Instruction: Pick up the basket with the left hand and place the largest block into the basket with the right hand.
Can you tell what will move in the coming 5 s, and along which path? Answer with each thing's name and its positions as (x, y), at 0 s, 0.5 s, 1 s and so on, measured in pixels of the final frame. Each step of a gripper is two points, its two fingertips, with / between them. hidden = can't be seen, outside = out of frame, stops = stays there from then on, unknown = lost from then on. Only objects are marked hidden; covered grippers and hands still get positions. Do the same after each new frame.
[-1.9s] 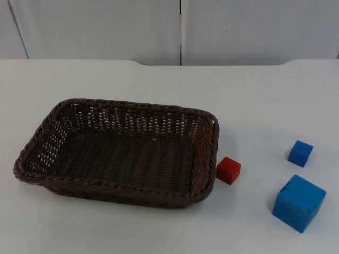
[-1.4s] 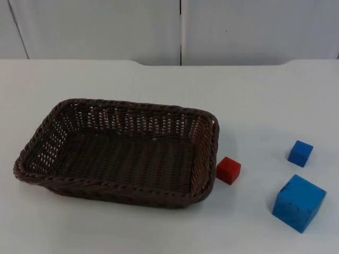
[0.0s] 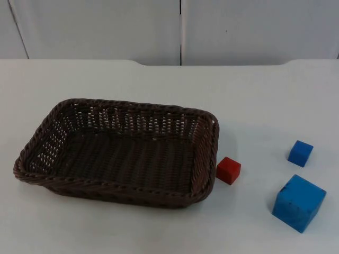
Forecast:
left gripper: outside outside outside outside outside outside outside (129, 106)/(131, 64) (127, 141)/(133, 100) (127, 148)/(132, 114) (128, 135)/(129, 130)

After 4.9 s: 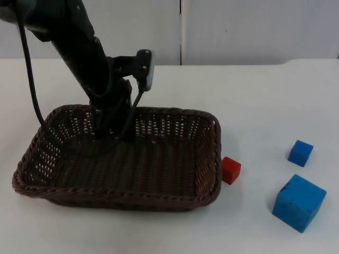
dark brown wicker basket: (122, 158) (133, 147) (128, 109) (131, 101) (135, 94) (128, 91) (90, 103) (77, 131) (95, 144) (109, 149) (110, 148)
left gripper: (129, 139)/(129, 134) (127, 117)/(127, 112) (118, 81)/(118, 75) (115, 77)/(114, 71) (115, 75)/(113, 69) (102, 75)/(99, 70) (51, 98)/(45, 95) (34, 127)/(28, 126) (52, 137)/(46, 136) (67, 140)/(60, 139) (68, 140)/(61, 139)

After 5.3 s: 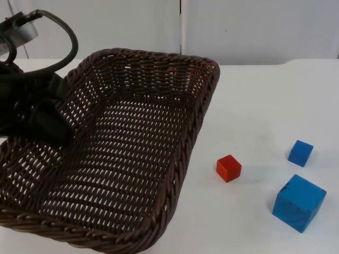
dark brown wicker basket: (110, 148) (110, 148) (110, 148) (109, 147) (108, 145) (108, 145) (107, 144) (106, 143) (105, 142) stops
large blue cube: (299, 203) (299, 203) (299, 203) (299, 203) (299, 203) (299, 203) (302, 193) (305, 181) (312, 162) (323, 135) (334, 107)
right gripper: outside outside outside outside (293, 178)/(303, 185) (268, 204)/(292, 209) (270, 198)/(299, 202) (279, 184)/(310, 188) (290, 164)/(320, 169) (304, 134)/(328, 142) (318, 104)/(335, 115)

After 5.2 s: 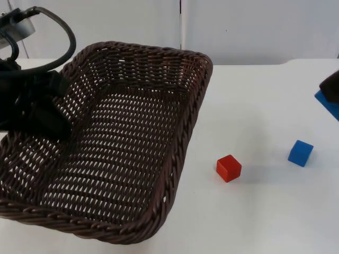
dark brown wicker basket: (103, 141) (102, 139) (102, 139) (102, 141) (102, 142) (102, 142) (102, 142) (99, 135) (101, 160) (104, 170) (104, 171)
large blue cube: (338, 96) (269, 47) (174, 56) (149, 84) (145, 102) (145, 102) (145, 102) (141, 96) (132, 128) (135, 137) (135, 139)
left gripper: (66, 134)/(59, 133) (65, 133)/(58, 132) (65, 133)/(58, 132) (65, 134)/(58, 133) (65, 135)/(58, 134) (65, 135)/(58, 134) (65, 135)/(58, 134) (63, 131)/(56, 130) (67, 158)/(60, 157) (92, 152)/(47, 166) (88, 117)/(29, 125)
right gripper: (324, 92)/(338, 104) (241, 47)/(281, 40) (149, 54)/(175, 56) (130, 74)/(145, 81) (143, 71)/(153, 78) (177, 47)/(187, 56) (215, 45)/(224, 57) (237, 43)/(246, 58) stops

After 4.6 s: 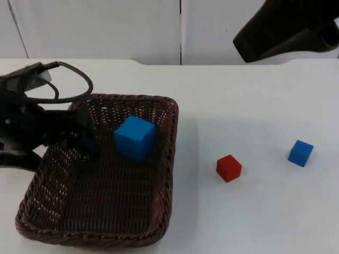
left gripper: (97, 151)/(45, 167) (86, 108)/(25, 115) (70, 74)/(5, 81) (57, 34)/(0, 39) outside outside outside outside outside outside outside
right gripper: (237, 43)/(246, 58) (237, 42)/(246, 58) (237, 42)/(246, 58) (291, 81)/(302, 99) outside outside outside outside outside outside outside

